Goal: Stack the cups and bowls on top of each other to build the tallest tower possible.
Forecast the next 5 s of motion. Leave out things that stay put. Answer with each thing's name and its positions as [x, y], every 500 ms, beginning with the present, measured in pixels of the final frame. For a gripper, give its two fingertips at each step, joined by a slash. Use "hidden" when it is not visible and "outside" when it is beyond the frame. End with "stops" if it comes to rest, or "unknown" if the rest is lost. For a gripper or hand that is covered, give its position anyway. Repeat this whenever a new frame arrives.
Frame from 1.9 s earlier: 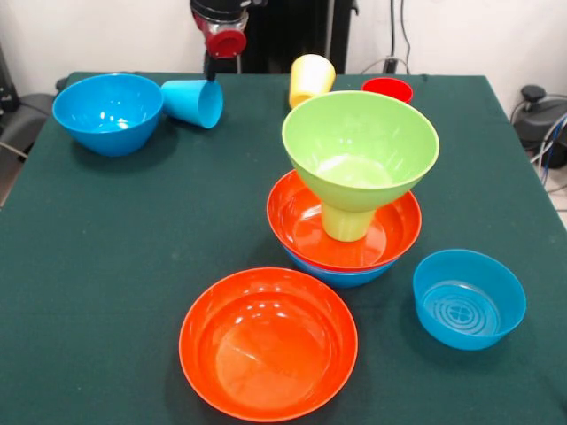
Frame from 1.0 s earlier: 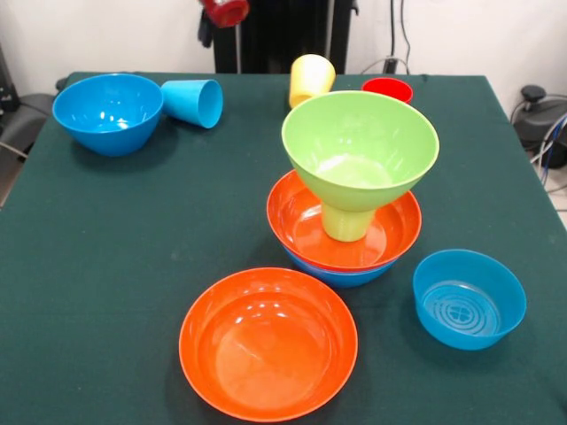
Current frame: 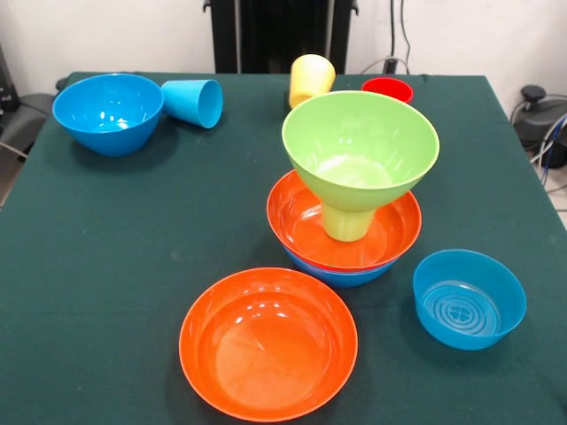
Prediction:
black two-finger gripper: outside outside outside [143, 4]/[138, 0] [144, 7]/[140, 0] [149, 13]/[144, 0] [160, 23]/[155, 0] [172, 34]/[167, 0] [186, 48]/[180, 13] [200, 61]/[196, 26] [204, 67]/[200, 33]

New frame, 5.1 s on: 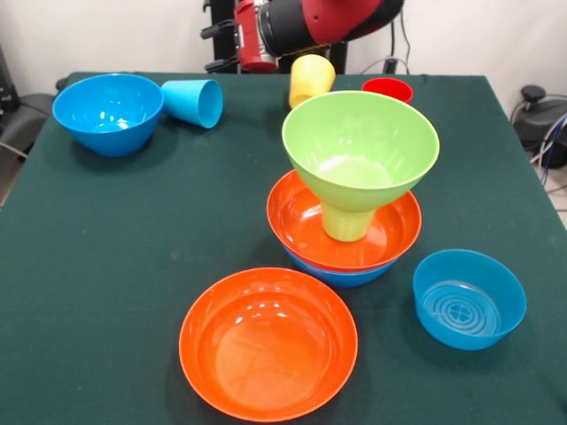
black two-finger gripper: [206, 68]/[201, 35] [197, 72]/[193, 38] [196, 78]/[190, 45] [193, 78]/[187, 45] [194, 85]/[189, 52] [206, 96]/[201, 62] [210, 100]/[204, 66] [208, 100]/[201, 67] [208, 103]/[202, 72] [212, 110]/[209, 80] [212, 110]/[209, 80]

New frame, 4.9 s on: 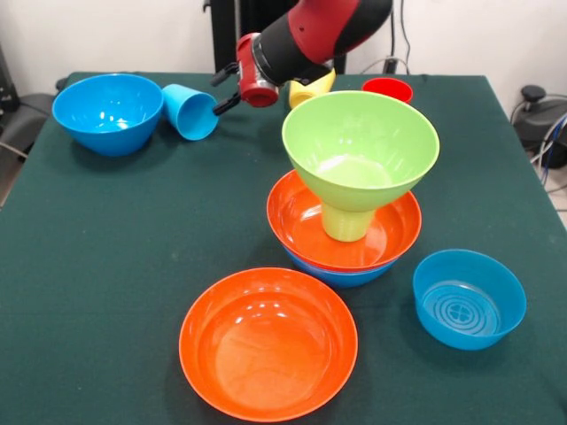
light blue plastic cup: [190, 112] [190, 110] [188, 106] [186, 103] [186, 100] [181, 90] [180, 89] [181, 87] [185, 79] [196, 81] [216, 87]
black two-finger gripper: [214, 112]/[211, 82] [209, 106]/[204, 76] [198, 95]/[192, 64] [194, 90]/[183, 60] [194, 89]/[180, 60] [179, 77]/[175, 66] [177, 77]/[174, 66] [178, 76]/[176, 66] [182, 68]/[181, 59] [198, 73]/[197, 64] [215, 79]/[215, 70]

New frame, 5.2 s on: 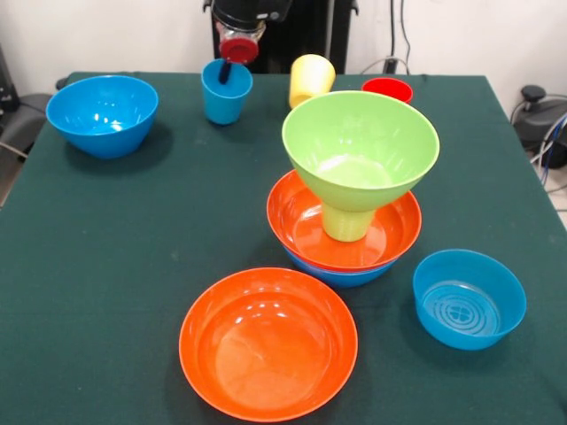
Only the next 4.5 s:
light blue plastic cup: [226, 91] [230, 89] [239, 87] [251, 88] [267, 85] [278, 66] [290, 40] [298, 29] [308, 22] [323, 8]
black two-finger gripper: [222, 82]/[222, 73] [226, 80]/[226, 71] [234, 80]/[234, 71] [246, 81]/[246, 71] [261, 75]/[261, 66] [272, 56]/[272, 46] [284, 28]/[284, 19] [292, 18]/[292, 9] [299, 16]/[299, 7] outside

